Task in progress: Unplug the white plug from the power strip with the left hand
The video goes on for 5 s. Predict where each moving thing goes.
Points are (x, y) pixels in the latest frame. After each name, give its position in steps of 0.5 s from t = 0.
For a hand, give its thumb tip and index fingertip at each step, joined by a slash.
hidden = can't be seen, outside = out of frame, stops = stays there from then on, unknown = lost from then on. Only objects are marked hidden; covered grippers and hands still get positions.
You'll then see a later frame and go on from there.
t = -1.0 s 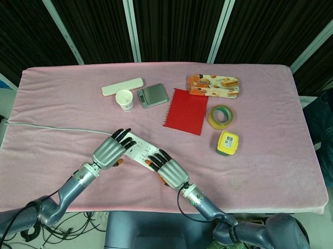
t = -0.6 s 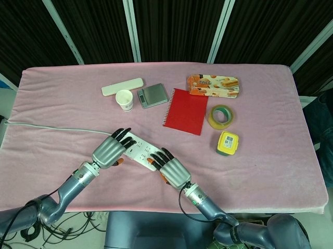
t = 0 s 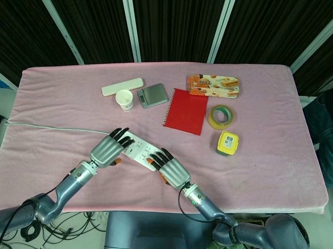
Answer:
left robot hand: (121, 160)/(134, 141) (124, 160)/(138, 142) (126, 160)/(140, 143) (128, 160)/(142, 143) (128, 160)/(143, 143) (129, 161)/(142, 147) (129, 160)/(142, 146) (129, 160)/(142, 147) (131, 160)/(142, 147) stops

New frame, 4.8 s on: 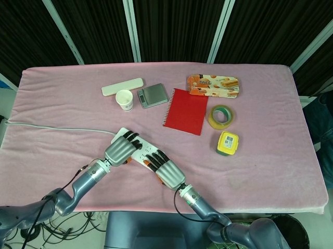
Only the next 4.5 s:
white plug: hidden hidden hidden hidden (127, 143) (112, 147) (84, 156) (77, 167) (81, 171) (81, 171)
left robot hand: (131, 158)/(141, 148) (132, 157)/(141, 146) (131, 155)/(141, 145) (129, 153)/(139, 142) (129, 150)/(139, 138) (112, 154)/(121, 141) (85, 165)/(91, 151) (78, 171)/(84, 145) (64, 177)/(65, 140) (47, 182)/(43, 143)
right robot hand: (157, 175)/(144, 161) (158, 175)/(144, 160) (158, 175)/(144, 160) (158, 175)/(144, 161) (158, 175)/(144, 162) (165, 163)/(153, 146) (197, 147)/(188, 127) (235, 140)/(230, 115) (271, 146)/(273, 118) (294, 154)/(301, 125)

